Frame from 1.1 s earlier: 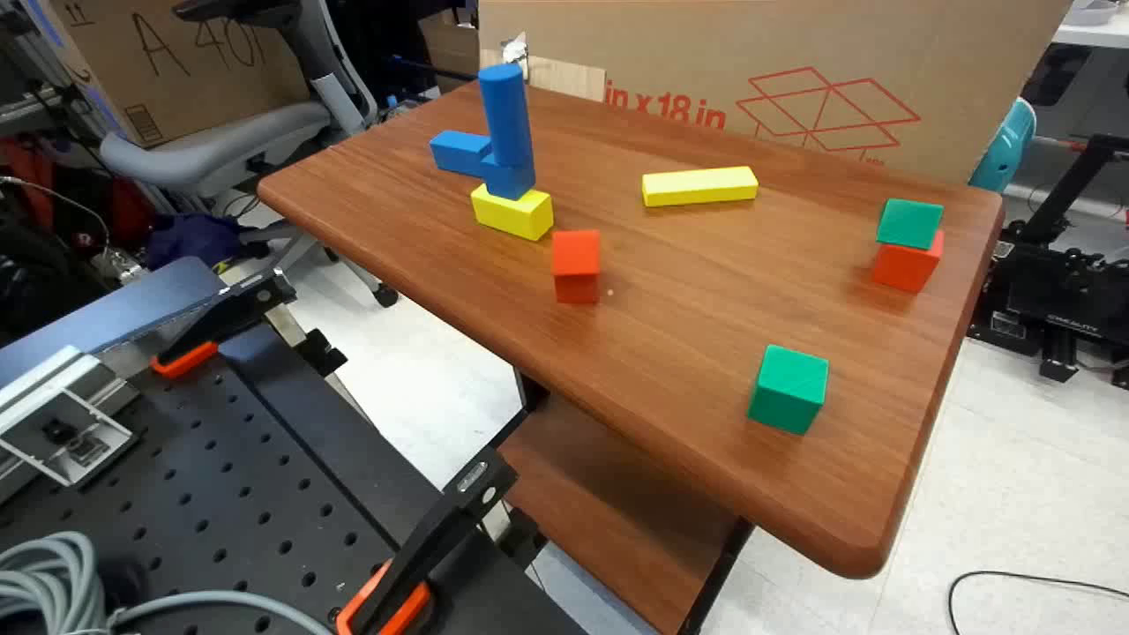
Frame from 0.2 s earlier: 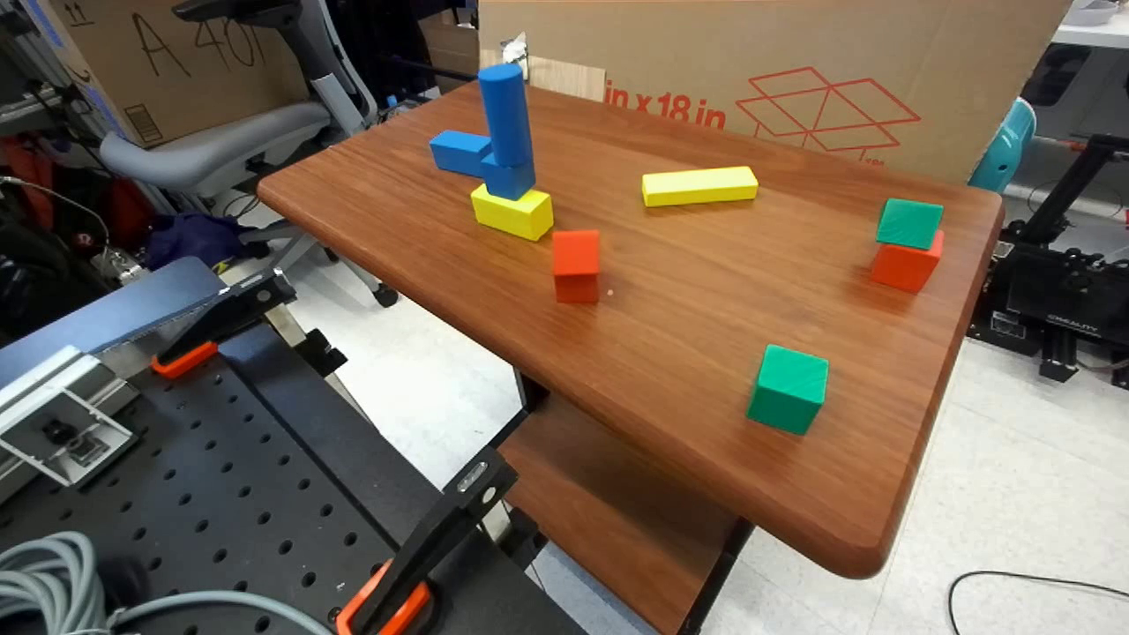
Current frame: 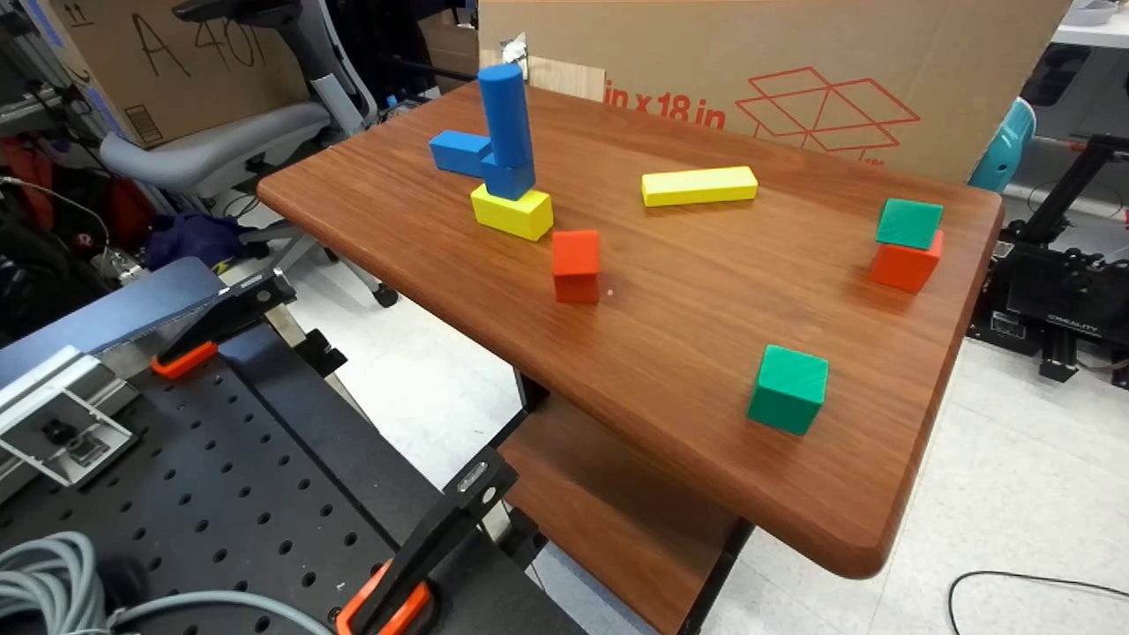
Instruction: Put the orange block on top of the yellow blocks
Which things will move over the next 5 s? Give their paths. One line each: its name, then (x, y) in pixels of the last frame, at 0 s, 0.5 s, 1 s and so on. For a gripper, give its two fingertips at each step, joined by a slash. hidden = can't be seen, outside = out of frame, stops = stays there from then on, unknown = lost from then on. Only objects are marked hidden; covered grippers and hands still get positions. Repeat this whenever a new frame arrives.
flat orange block: (575, 252) (575, 252) (575, 252) (575, 252) (575, 252) (575, 252) (575, 252) (582, 251) (596, 247) (650, 166) (692, 105)
gripper: outside outside (634, 88)/(428, 111) (648, 162)/(477, 179) (660, 217)/(505, 227) (658, 234)/(515, 243) (663, 233)/(526, 243) (629, 253)/(563, 258) (620, 253)/(574, 257) (679, 163)/(627, 167) (720, 106)/(669, 110)

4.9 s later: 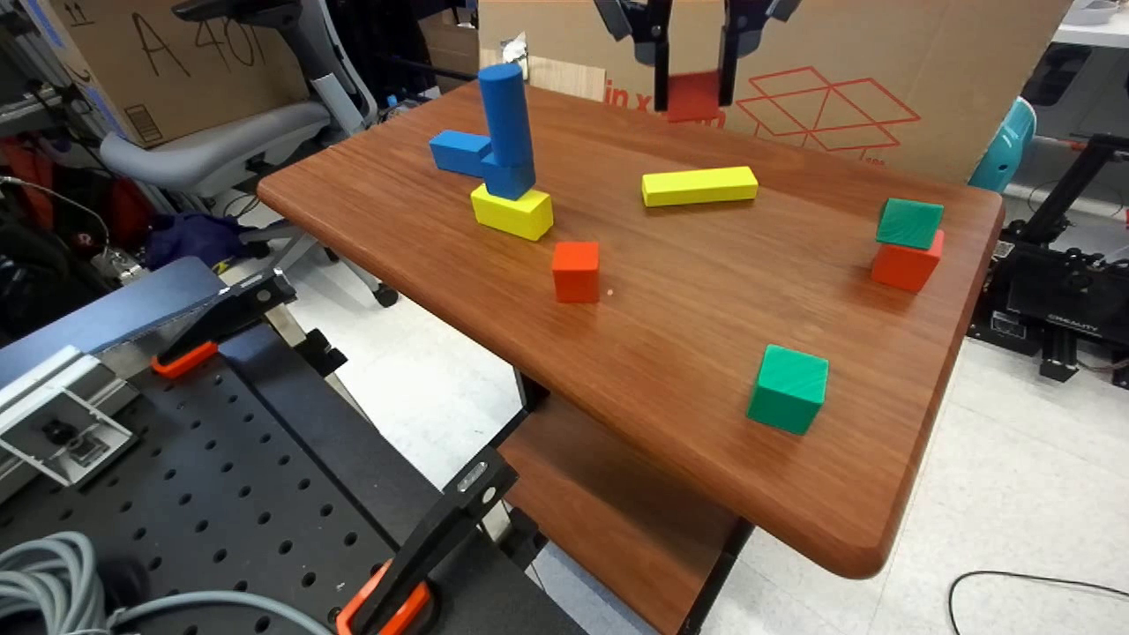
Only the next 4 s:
flat orange block: (693, 97) (688, 127) (684, 150) (679, 170) stops
gripper: (718, 105)/(666, 109) (707, 130)/(664, 133) (707, 154)/(667, 157) (697, 176)/(659, 178) (700, 183)/(661, 182) (700, 175)/(661, 174) (713, 175)/(653, 174) (753, 96)/(631, 91) (761, 32)/(621, 17)

